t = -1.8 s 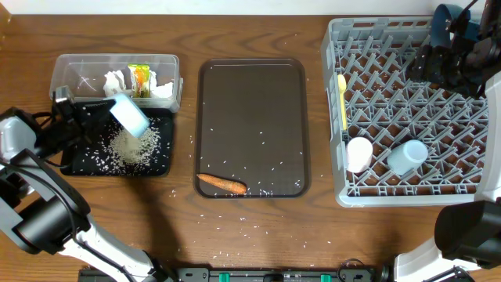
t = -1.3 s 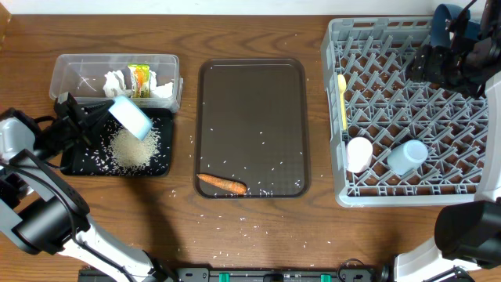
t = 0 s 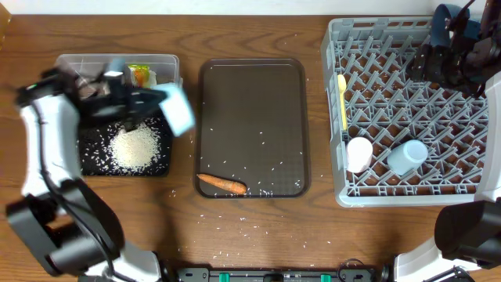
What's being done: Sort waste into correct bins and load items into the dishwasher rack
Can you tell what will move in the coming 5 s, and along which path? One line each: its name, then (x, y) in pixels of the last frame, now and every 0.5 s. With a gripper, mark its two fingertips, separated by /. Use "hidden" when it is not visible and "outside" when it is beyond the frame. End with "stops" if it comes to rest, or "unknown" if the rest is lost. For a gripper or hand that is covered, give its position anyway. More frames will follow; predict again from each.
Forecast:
light blue bowl: (175, 109) (208, 120) (242, 132) (248, 134) (248, 134) (256, 124) (269, 107) (338, 68) (421, 30) (411, 47) (406, 52)
robot's left gripper: (176, 97)/(176, 97) (263, 124)/(264, 124) (265, 139)/(274, 141) (231, 115)/(256, 117) (142, 106)/(171, 94) (135, 108)/(163, 96) (131, 111)/(167, 94) stops
robot's right gripper: (408, 68)/(444, 76) (401, 68)/(437, 75) (400, 70)/(437, 77) (385, 63)/(417, 68) (268, 100)/(291, 96) (268, 128)/(273, 127) (275, 125)/(275, 125) (420, 27)/(420, 27) (433, 30)/(433, 30) (424, 42)/(424, 42) (415, 47)/(415, 47)

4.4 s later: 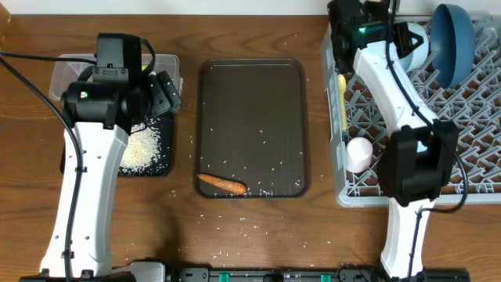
light blue bowl: (413, 45) (407, 51) (397, 56) hidden (379, 77) (379, 77) (379, 77) hidden hidden hidden hidden
robot's left gripper: (130, 111)/(168, 94) (130, 111)/(168, 94) (130, 111)/(169, 94) (130, 111)/(169, 94) (130, 111)/(169, 94) (130, 111)/(169, 94) (134, 121)/(173, 104) (179, 155)/(211, 139) (199, 183)/(222, 167) (206, 190)/(226, 177) (213, 185)/(219, 181)
robot's right gripper: (423, 41)/(423, 41) (416, 47)/(416, 47) (412, 54)/(415, 53) (379, 73)/(401, 61) (341, 67)/(373, 51) (262, 104)/(289, 87) (268, 112)/(304, 102) (299, 95)/(337, 95) stops

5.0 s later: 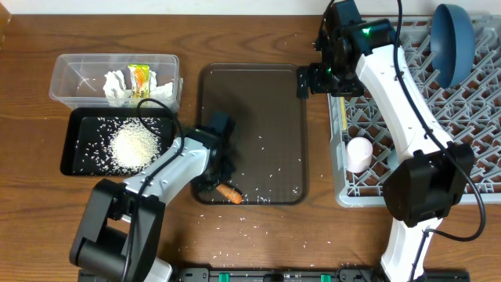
orange carrot: (222, 189) (183, 173) (144, 157) (123, 149) stops
robot's left gripper: (213, 184)/(220, 181) (177, 145)/(182, 140) (108, 148)/(112, 140) (110, 160)/(122, 141) (80, 139)/(100, 107) stops
robot's right gripper: (299, 94)/(336, 93) (299, 94)/(336, 94) (298, 93)/(336, 93) (298, 91)/(335, 90) (351, 56)/(406, 50) (441, 111)/outside (474, 122)/outside (387, 132)/(441, 128) (364, 157)/(408, 153) (354, 163)/(394, 158) (354, 163)/(394, 158)

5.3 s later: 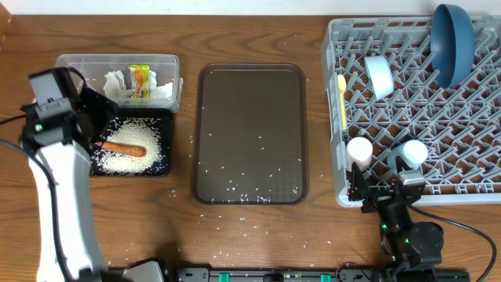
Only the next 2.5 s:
robot's left gripper: (81, 143)/(105, 108) (109, 115)/(153, 104) (128, 155)/(171, 152) (128, 163)/(170, 159) stops

